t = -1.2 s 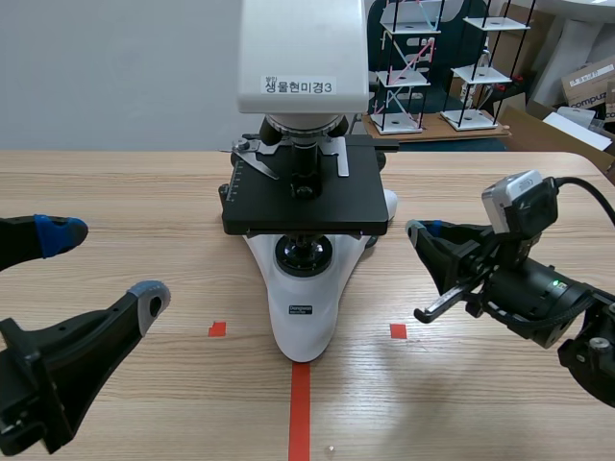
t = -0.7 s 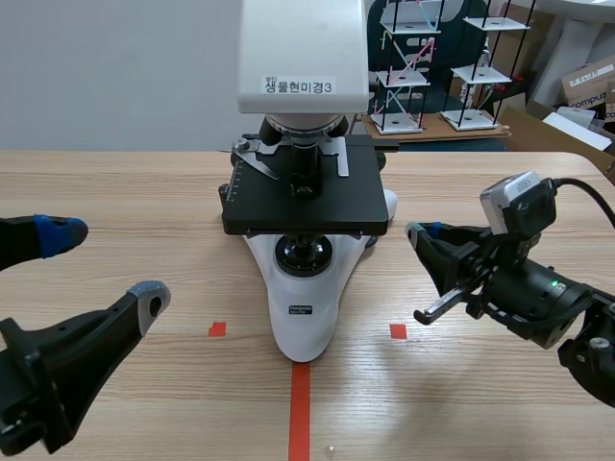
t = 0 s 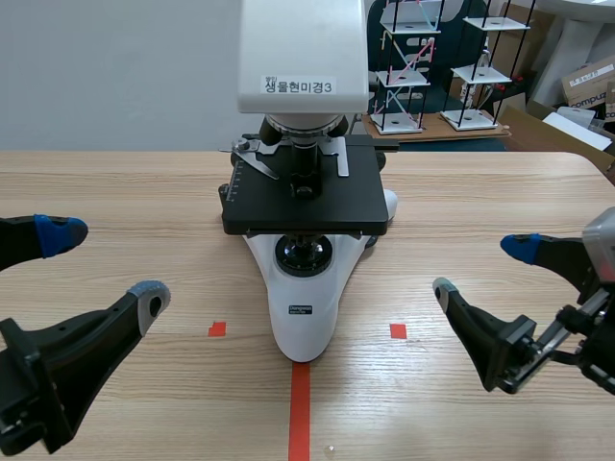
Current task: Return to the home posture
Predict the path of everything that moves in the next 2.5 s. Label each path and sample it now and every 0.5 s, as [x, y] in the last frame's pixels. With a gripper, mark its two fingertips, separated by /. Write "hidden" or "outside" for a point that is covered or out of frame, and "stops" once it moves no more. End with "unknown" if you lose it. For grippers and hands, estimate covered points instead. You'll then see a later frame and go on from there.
robot's right gripper: [450, 284]/[509, 248] [486, 308]/[565, 245] [482, 293]/[566, 225] stops

